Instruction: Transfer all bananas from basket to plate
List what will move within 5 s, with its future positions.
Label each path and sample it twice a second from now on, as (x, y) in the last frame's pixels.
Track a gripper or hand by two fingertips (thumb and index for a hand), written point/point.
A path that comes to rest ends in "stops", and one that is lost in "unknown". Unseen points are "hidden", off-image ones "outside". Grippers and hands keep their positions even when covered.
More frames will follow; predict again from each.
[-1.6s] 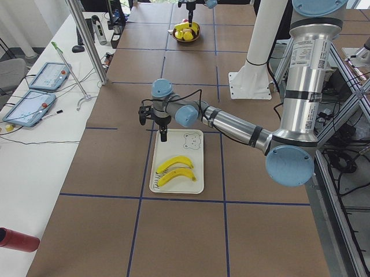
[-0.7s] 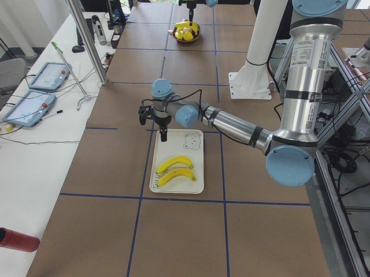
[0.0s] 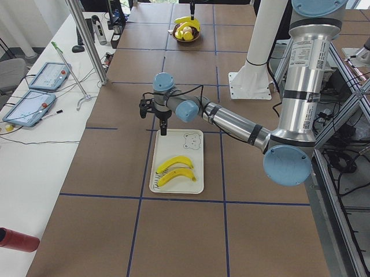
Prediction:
yellow banana: (188, 22) (188, 33) (187, 43) (190, 51) (192, 54) (192, 55) (192, 55) (192, 55) (188, 64) (181, 77) (179, 100)
robot's left gripper: (163, 135)/(163, 120) (164, 107)/(163, 93) (169, 84)/(167, 69) (171, 66)/(168, 51) (180, 59)/(177, 44) (186, 57)/(183, 42) (187, 55)/(185, 47) (186, 55)/(185, 49) (183, 61)/(182, 55) (178, 79)/(176, 74) (173, 108)/(172, 103)
robot's right gripper: (193, 21)/(193, 20) (189, 34)/(188, 34) (192, 43)/(191, 43) (195, 48)/(194, 47) (196, 50)/(195, 50) (196, 51)/(195, 50) (196, 50)/(195, 50) (197, 49)/(195, 49) (198, 44)/(196, 44) (197, 41)/(196, 40) (191, 38)/(191, 36)

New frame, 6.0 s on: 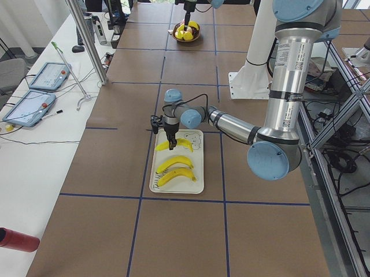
yellow banana: (175, 144) (175, 149) (175, 152) stops
human hand on the left: outside outside (56, 3)/(54, 6) (50, 6)/(49, 9) (39, 11)/(39, 15) (16, 24)/(16, 28) (18, 26)/(18, 31) (24, 28)/(23, 32) (35, 28)/(34, 33) (46, 29)/(45, 34) (45, 29)/(44, 34)
human hand on the right: outside outside outside outside outside (57, 2)/(60, 3) (61, 8)/(65, 10) (64, 15)/(70, 17) (66, 16)/(70, 18) stops
robot's left gripper: (171, 150)/(170, 145) (171, 155)/(168, 146) (168, 146)/(164, 133) (165, 138)/(162, 125) stops
robot's right gripper: (185, 32)/(186, 28) (185, 31)/(185, 27) (186, 25)/(185, 20) (191, 16)/(189, 11) (193, 15)/(192, 11) (192, 20)/(191, 17) (192, 21)/(192, 18) (194, 23)/(193, 20) (194, 25)/(194, 22) (194, 26)/(194, 25) (193, 21)/(193, 20)

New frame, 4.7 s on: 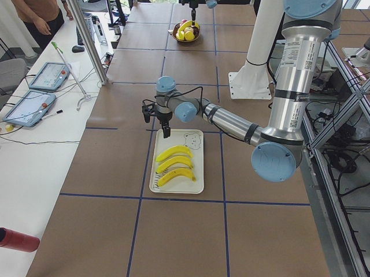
yellow banana: (188, 25) (185, 16) (182, 14) (181, 29) (181, 44) (180, 57) (180, 58) (181, 59) (181, 60) (181, 61) (181, 63)
human hand on the left: (50, 29)/(49, 34) (42, 30)/(41, 35) (37, 30)/(36, 35) stops
robot's left gripper: (165, 137)/(162, 124) (165, 137)/(162, 123) (165, 132)/(162, 119) (167, 108)/(166, 95) (170, 82)/(167, 68) (172, 73)/(168, 59) (173, 68)/(168, 54) (176, 67)/(171, 53) (181, 66)/(176, 53) (180, 63)/(178, 57) (180, 64)/(177, 58)
robot's right gripper: (194, 26)/(194, 25) (192, 17)/(192, 16) (188, 12)/(187, 12) (182, 27)/(182, 26) (183, 47)/(183, 47) (187, 59)/(186, 58) (190, 63)/(189, 61) (191, 61)/(190, 59) (191, 61)/(190, 59) (191, 61)/(190, 60) (193, 60)/(191, 56)

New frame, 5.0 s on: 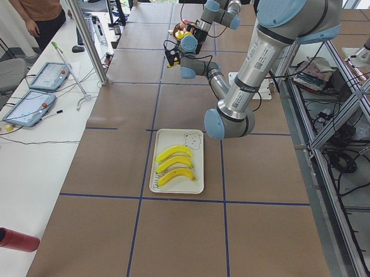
yellow banana: (182, 62) (177, 80) (172, 98) (173, 119) (174, 132) (174, 138) stops
robot's left gripper: (180, 64)/(178, 58) (176, 77)/(174, 72) (168, 98)/(167, 93) (169, 124)/(168, 120) (173, 137)/(172, 132) (173, 141)/(169, 130) (158, 143)/(158, 130) (154, 169)/(157, 152) (161, 194)/(163, 174) (163, 198)/(165, 177) (163, 198)/(165, 177)
robot's right gripper: (193, 60)/(191, 57) (193, 57)/(191, 54) (193, 56)/(191, 53) (191, 49)/(190, 44) (184, 35)/(183, 30) (175, 23)/(174, 17) (175, 8)/(173, 3) (182, 4)/outside (186, 4)/outside stops

